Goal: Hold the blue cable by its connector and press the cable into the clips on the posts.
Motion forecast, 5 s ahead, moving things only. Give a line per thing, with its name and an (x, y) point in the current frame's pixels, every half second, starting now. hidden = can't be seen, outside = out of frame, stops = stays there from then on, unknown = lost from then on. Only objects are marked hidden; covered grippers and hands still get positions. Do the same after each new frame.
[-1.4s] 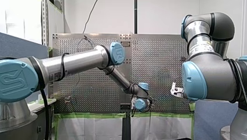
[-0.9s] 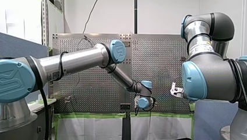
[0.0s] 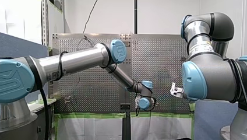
blue cable: (115, 80) (115, 80) (115, 80) (114, 81) (113, 82) (113, 82) (113, 82) (113, 81) (114, 77) (115, 73) (115, 72)
robot's left gripper: (154, 101) (155, 99) (155, 92) (147, 90) (142, 88) (138, 84) (136, 78) (133, 71) (129, 65) (123, 59) (117, 63)
robot's right gripper: (177, 92) (177, 92) (177, 92) (176, 92) (175, 92) (174, 92) (174, 92) (173, 92) (174, 85) (172, 80) (170, 74)

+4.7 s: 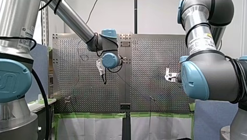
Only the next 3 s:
robot's left gripper: (119, 60) (116, 64) stops
robot's right gripper: (172, 78) (169, 74) stops

